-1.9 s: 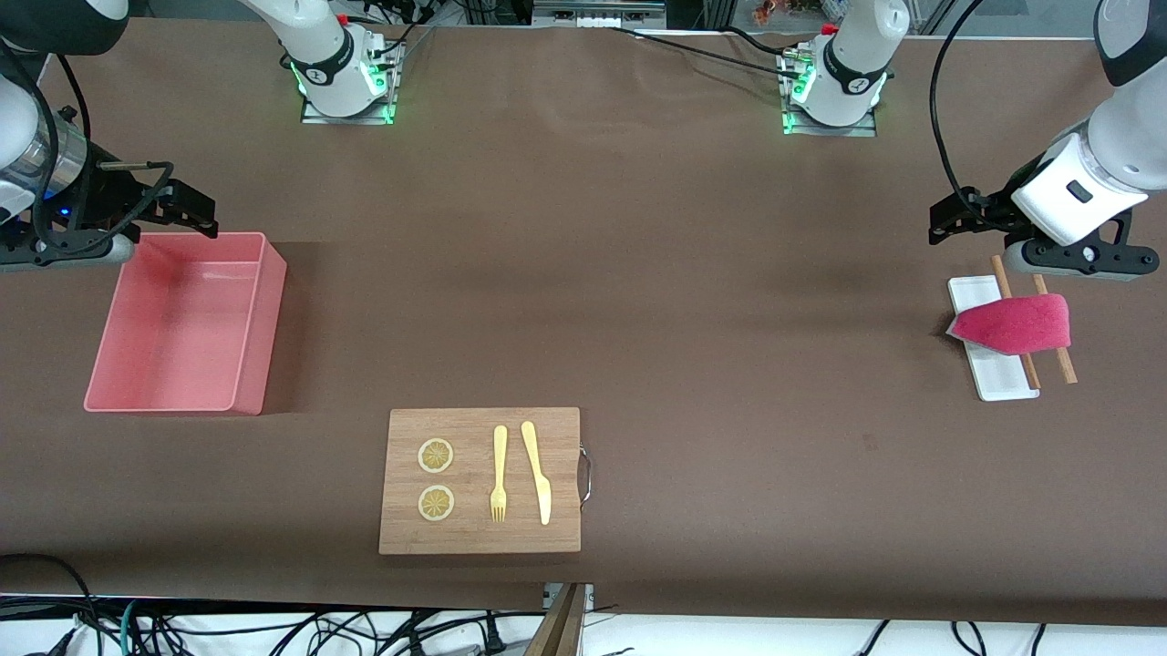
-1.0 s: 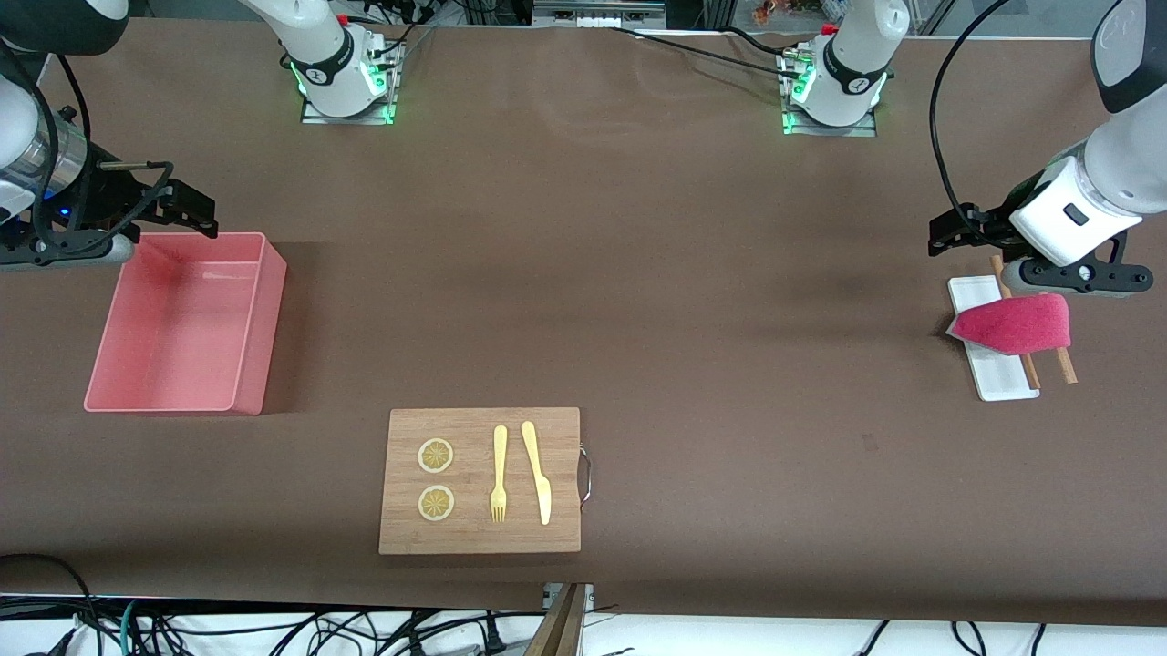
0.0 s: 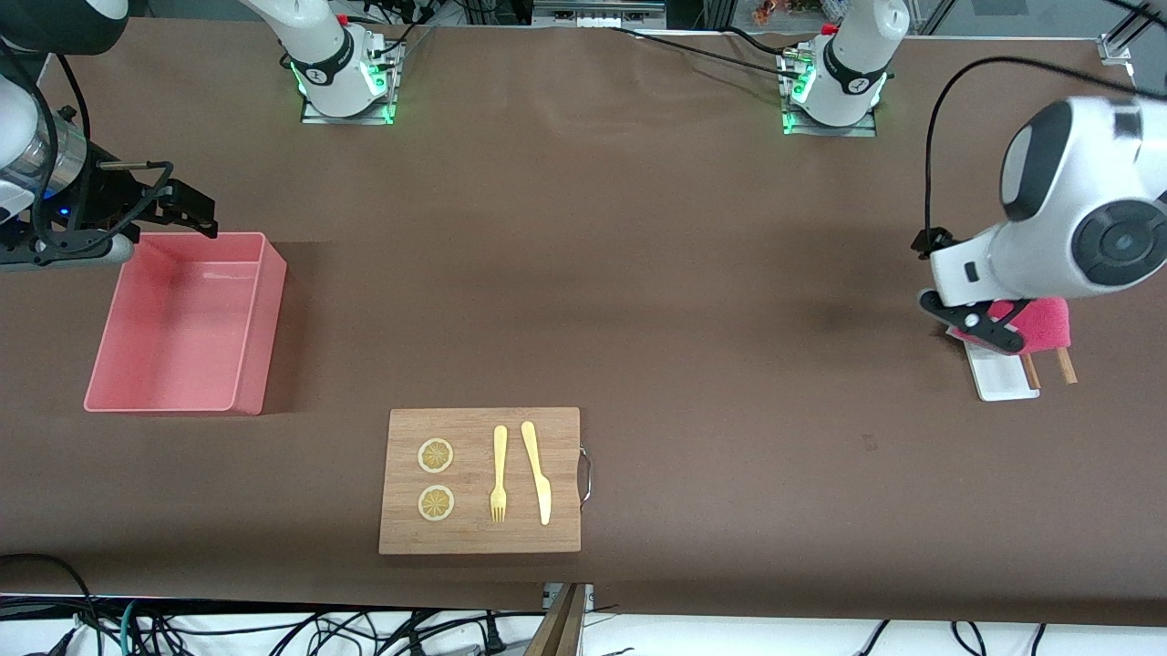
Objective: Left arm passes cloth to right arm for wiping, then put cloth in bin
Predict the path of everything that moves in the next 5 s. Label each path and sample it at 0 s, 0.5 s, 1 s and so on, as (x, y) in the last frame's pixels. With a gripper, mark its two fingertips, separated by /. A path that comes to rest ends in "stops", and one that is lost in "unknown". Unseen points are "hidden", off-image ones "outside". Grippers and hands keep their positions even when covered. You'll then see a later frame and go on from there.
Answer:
pink and grey cloth: (1012, 324) hidden (1012, 324) hidden hidden hidden hidden hidden (996, 317) (810, 322) (716, 294)
robot's left gripper: (926, 255)/(983, 286) (942, 314)/(979, 359) (933, 330)/(954, 379) (953, 321)/(965, 370) (953, 305)/(966, 351) (954, 314)/(961, 340) (957, 325)/(957, 326) (971, 314)/(971, 316) (956, 298)/(956, 299) (848, 285)/(849, 286) (711, 266)/(712, 267)
robot's right gripper: (140, 236)/(212, 231) (140, 236)/(211, 232) (140, 236)/(211, 232) (140, 236)/(211, 232) (140, 236)/(211, 232) (139, 236)/(211, 232) (139, 236)/(211, 232) (139, 236)/(211, 232) (126, 218)/(201, 212) (131, 125)/(214, 109) (280, 210)/(334, 161)

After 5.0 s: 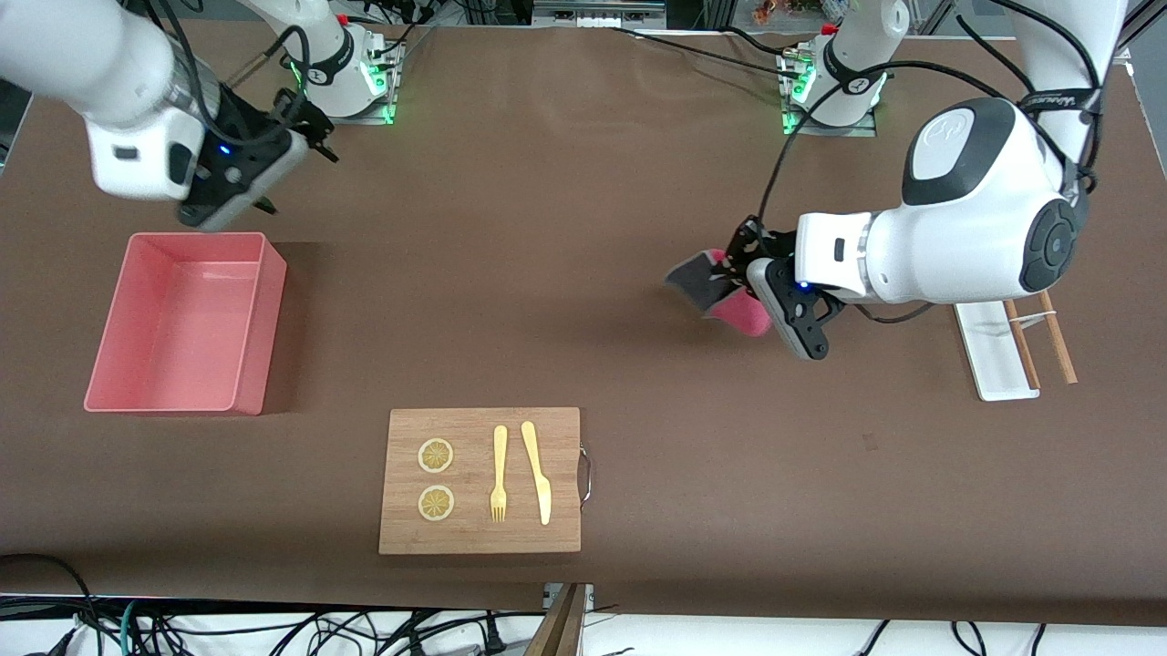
pink and grey cloth: (720, 293) (645, 300) (556, 290) (576, 292) (574, 291) (571, 290) (565, 294) (546, 313) (466, 329) (358, 326) (297, 314)
robot's left gripper: (716, 267)/(717, 268) (636, 255)/(637, 256) (531, 242)/(532, 243) (533, 249)/(534, 250) (532, 249)/(533, 249) (532, 249)/(533, 250) (532, 249)/(533, 249) (522, 241)/(546, 257) (541, 246)/(590, 279) (707, 269)/(766, 296) (875, 290)/(947, 311)
robot's right gripper: (273, 205)/(330, 158) (391, 273)/(410, 209) (495, 298)/(497, 235) (512, 297)/(514, 235) (530, 308)/(534, 247) (545, 303)/(548, 272) (542, 288)/(542, 288) (540, 286)/(540, 285) (457, 296)/(458, 295) (319, 292)/(320, 291) (252, 276)/(252, 276)

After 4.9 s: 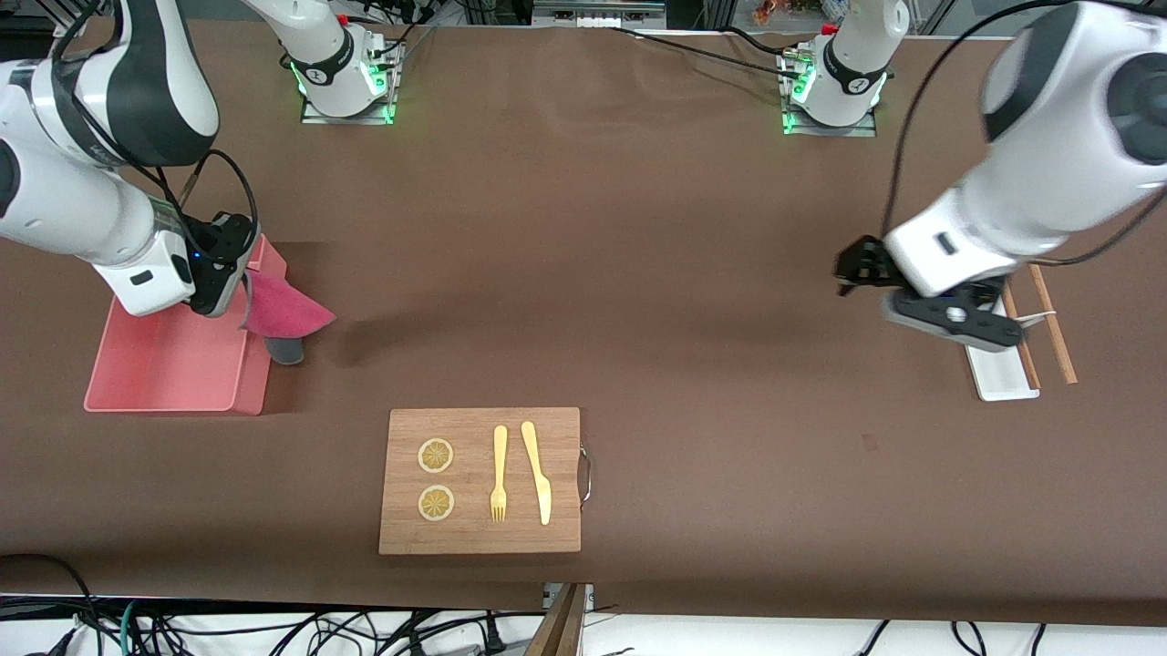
pink and grey cloth: (283, 313) (354, 319) (426, 324) (495, 325) (532, 313) (451, 334) (370, 355) (278, 331) (173, 275) (150, 279) (200, 340)
robot's left gripper: (843, 288)/(912, 309) (924, 252)/(998, 267) (933, 245)/(1009, 255) (942, 234)/(1013, 241) (934, 228)/(1005, 237) (934, 227)/(1004, 236) (933, 227)/(1003, 235) (932, 226)/(1003, 235) (913, 222)/(983, 234) stops
robot's right gripper: (250, 275)/(250, 274) (290, 300)/(291, 300) (402, 293)/(402, 292) (512, 273)/(513, 272) (504, 281)/(505, 281) (402, 321)/(402, 320) (303, 338)/(303, 337) (228, 305)/(228, 305) (96, 217)/(97, 217) (60, 234)/(61, 234) (102, 288)/(123, 270)

